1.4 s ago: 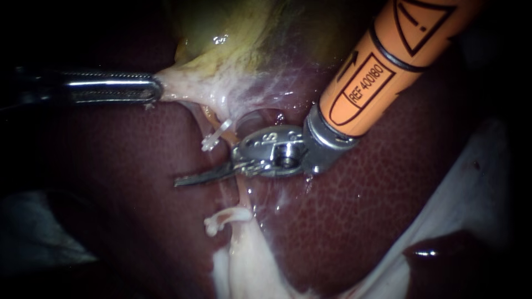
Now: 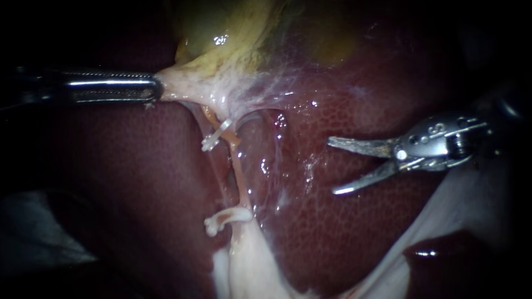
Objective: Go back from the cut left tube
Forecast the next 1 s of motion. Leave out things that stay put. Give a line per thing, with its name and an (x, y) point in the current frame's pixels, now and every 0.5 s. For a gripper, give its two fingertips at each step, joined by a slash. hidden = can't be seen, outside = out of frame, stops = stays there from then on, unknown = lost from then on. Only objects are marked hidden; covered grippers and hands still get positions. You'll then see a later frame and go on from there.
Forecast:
yellow-green gallbladder: (254, 46) (259, 47) (264, 50)
thin pinkish tube: (237, 166) (244, 168) (256, 173)
white surgical clip: (216, 136) (227, 140) (244, 146)
white surgical clip: (227, 219) (231, 223) (239, 227)
left gripper: (161, 81)/(161, 95) (176, 85)/(175, 98) (195, 99)/(194, 112)
right gripper: (328, 141)/(333, 193) (338, 141)/(341, 193) (339, 142)/(341, 194)

